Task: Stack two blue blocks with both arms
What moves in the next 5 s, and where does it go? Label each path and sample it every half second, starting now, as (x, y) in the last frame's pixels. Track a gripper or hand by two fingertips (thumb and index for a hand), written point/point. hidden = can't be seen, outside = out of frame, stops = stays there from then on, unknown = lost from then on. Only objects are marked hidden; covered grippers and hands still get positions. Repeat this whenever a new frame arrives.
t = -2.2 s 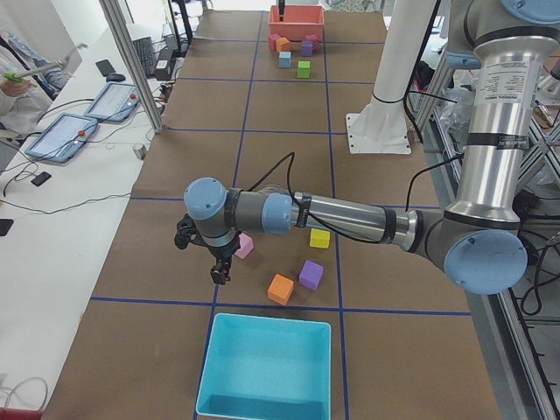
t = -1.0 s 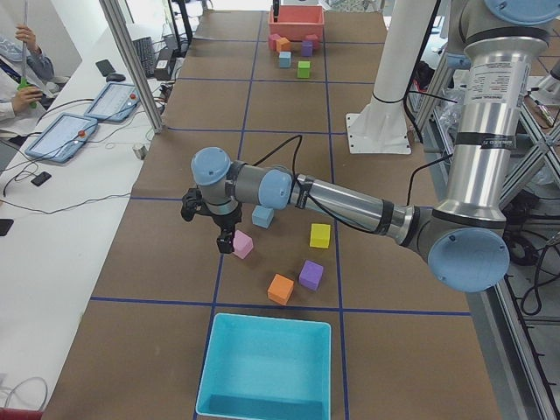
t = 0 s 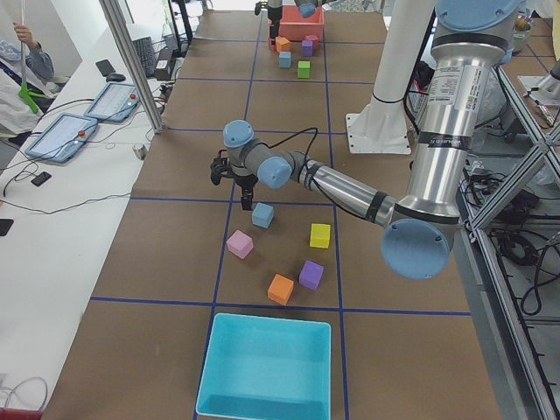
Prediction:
light blue block: (284, 60) (284, 60) (284, 60) (284, 60) (284, 60) (284, 60) (284, 60) (284, 60) (279, 61) (273, 63) (266, 66)
robot's left gripper: (250, 209)/(252, 187) (253, 205)/(259, 184) (252, 206)/(260, 187) (251, 210)/(259, 190) (251, 211)/(259, 191) (252, 213)/(260, 193) (252, 217)/(260, 197) (253, 219)/(262, 201) (254, 219)/(262, 201) (254, 221)/(263, 203) (257, 222)/(266, 204)
robot's right gripper: (272, 43)/(275, 35) (273, 48)/(277, 39) (277, 52)/(280, 44) (282, 56)/(283, 47) (284, 57)/(284, 49) (284, 59)/(284, 50) (285, 60)/(284, 51) (285, 61)/(285, 53) (283, 62)/(283, 56) (276, 63)/(276, 57) (267, 68)/(267, 61)

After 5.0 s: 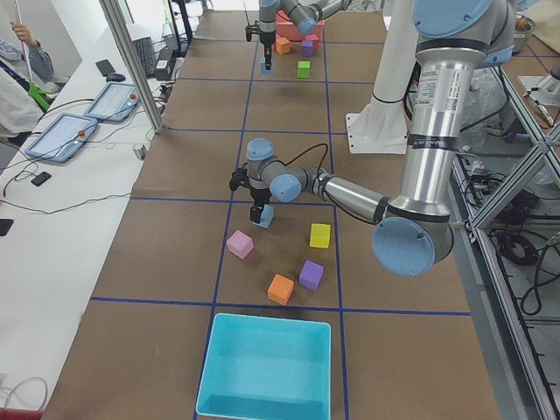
light blue block: (263, 215) (262, 215) (260, 209) (257, 190) (254, 174) (252, 159) (249, 147) (247, 136) (247, 126) (251, 119) (253, 117)
light blue block: (266, 66) (264, 77) (262, 89) (258, 102) hidden hidden hidden (257, 126) stops
green-handled reacher stick: (26, 56) (26, 56) (27, 56) (28, 55) (29, 55) (29, 54) (31, 52) (34, 48) stops
hand on the right: (20, 27)/(11, 24) (20, 27)/(11, 24) (20, 27)/(11, 23) (19, 26)/(11, 23) (21, 26)/(13, 22) (24, 26)/(16, 21) (29, 24)/(21, 20) (36, 21)/(30, 16) (41, 18)/(34, 14) stops
robot's left gripper: (257, 222)/(266, 204) (258, 226)/(265, 211) (258, 221)/(263, 209) (255, 203)/(259, 192) (250, 175)/(253, 164) (248, 161)/(250, 150) (249, 155)/(251, 144) (245, 145)/(247, 134) (244, 128)/(245, 119) (249, 123)/(251, 114) (254, 121)/(255, 112)
robot's right gripper: (267, 68)/(267, 61) (268, 79)/(267, 73) (264, 90)/(264, 83) (260, 105)/(260, 98) (256, 120)/(255, 113) (258, 127)/(258, 119) (257, 127)/(257, 117) (246, 115)/(247, 104) (238, 101)/(238, 91) (236, 93)/(235, 83) (236, 92)/(235, 82)

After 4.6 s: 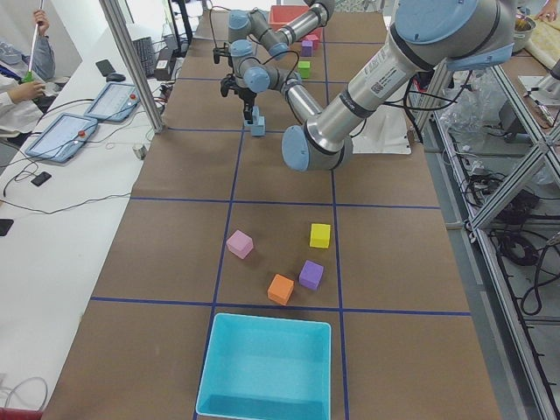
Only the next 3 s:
robot's left gripper: (251, 122)/(252, 114) (254, 121)/(255, 112) (253, 120)/(255, 110) (247, 118)/(250, 104) (227, 128)/(233, 111) (201, 153)/(214, 135) (200, 212)/(212, 187)
robot's right gripper: (236, 93)/(235, 82) (236, 92)/(235, 82) (236, 92)/(235, 82) (232, 81)/(232, 72) (240, 52)/(240, 44) (246, 20)/(249, 14) (264, 9)/(265, 2)

